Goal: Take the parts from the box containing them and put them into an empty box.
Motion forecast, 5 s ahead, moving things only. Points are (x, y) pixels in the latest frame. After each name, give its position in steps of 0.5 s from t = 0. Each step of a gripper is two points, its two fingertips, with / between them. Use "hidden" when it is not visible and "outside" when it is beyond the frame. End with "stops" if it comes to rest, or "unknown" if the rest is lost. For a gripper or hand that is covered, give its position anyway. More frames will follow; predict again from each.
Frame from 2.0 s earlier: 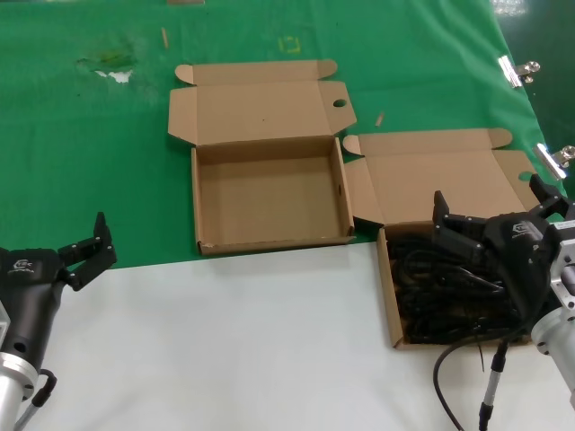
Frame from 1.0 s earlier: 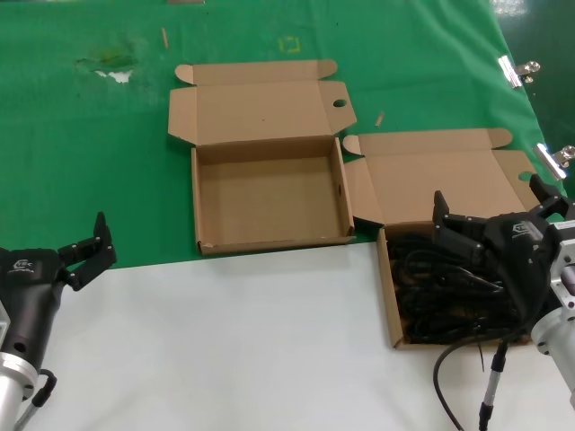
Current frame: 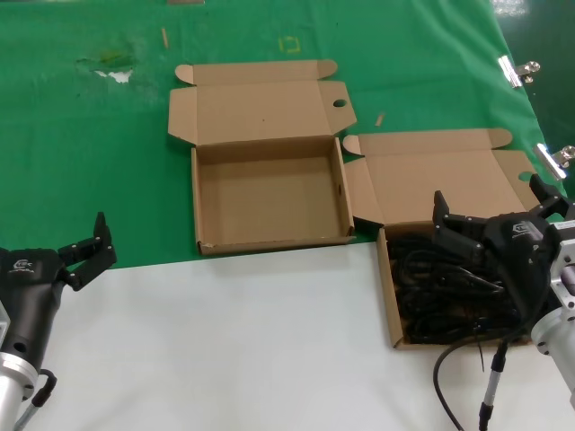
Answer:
robot's left gripper: outside/(100, 214) outside/(100, 214) outside/(100, 214) outside/(100, 214) outside/(100, 214) outside/(100, 214) outside/(100, 214) outside/(100, 214) outside/(97, 212) (10, 208)/(89, 208) (32, 202)/(72, 202)
robot's right gripper: (440, 195)/(533, 180) (440, 195)/(533, 180) (440, 195)/(533, 180) (440, 195)/(533, 180) (440, 195)/(533, 180) (440, 195)/(533, 180) (440, 195)/(533, 180) (440, 195)/(533, 180) (440, 196)/(533, 180) (435, 209)/(526, 177) (445, 245)/(521, 177)

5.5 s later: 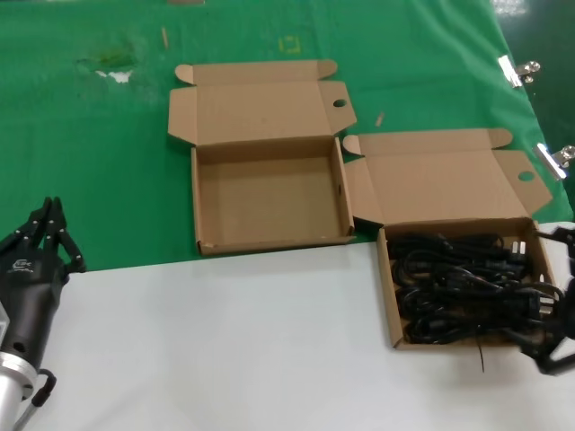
bundled black power cord: (497, 293) (497, 293) (497, 293) (497, 293) (496, 293) (495, 289) (492, 270) (464, 223) (384, 192) (312, 184) (289, 183)
robot's right gripper: (508, 333)/(538, 239) (547, 357)/(566, 265) (518, 334)/(539, 249) (509, 328)/(525, 263) (498, 321)/(507, 284) (496, 309)/(499, 298) (498, 290)/(500, 282) (482, 237)/(484, 228) (397, 200)/(398, 191) (318, 197)/(318, 188) (294, 194)/(292, 187)

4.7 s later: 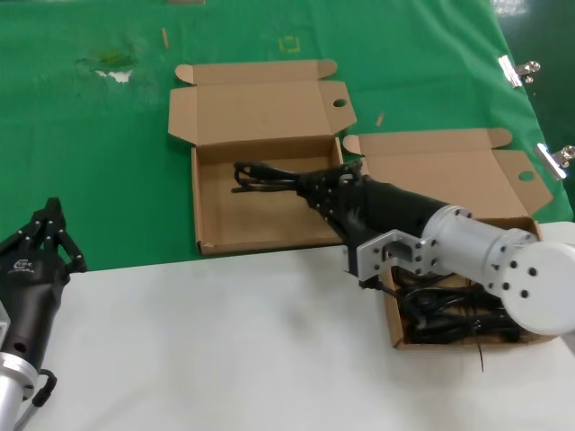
bundled black power cord: (292, 182) (286, 183) (282, 188) (279, 195) stops
robot's left gripper: (50, 199)/(56, 199) (50, 199)/(56, 199) (50, 199)/(56, 199) (50, 199)/(56, 199) (50, 199)/(56, 199) (50, 199)/(56, 199) (50, 199)/(56, 199) (50, 199)/(56, 199) (48, 200)/(57, 200) (38, 201)/(67, 201) (16, 206)/(85, 205)
robot's right gripper: (303, 193)/(302, 185) (293, 192)/(292, 185) (286, 198)/(284, 191) (287, 203)/(284, 195) (293, 208)/(289, 185) (317, 223)/(320, 174) (366, 220)/(390, 147) (399, 220)/(436, 140) (395, 216)/(440, 138) (389, 206)/(451, 136) (393, 197)/(468, 139)

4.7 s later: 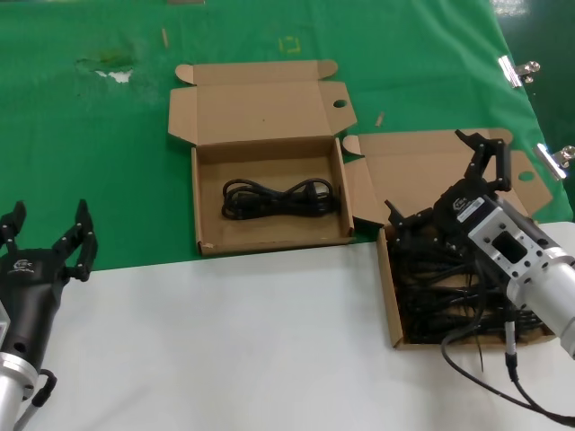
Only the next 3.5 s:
robot's left gripper: (31, 202)/(73, 202) (12, 207)/(88, 207) outside/(98, 213) stops
robot's right gripper: (390, 203)/(457, 136) (396, 194)/(477, 141) (412, 189)/(500, 154) (432, 189)/(524, 172) stops

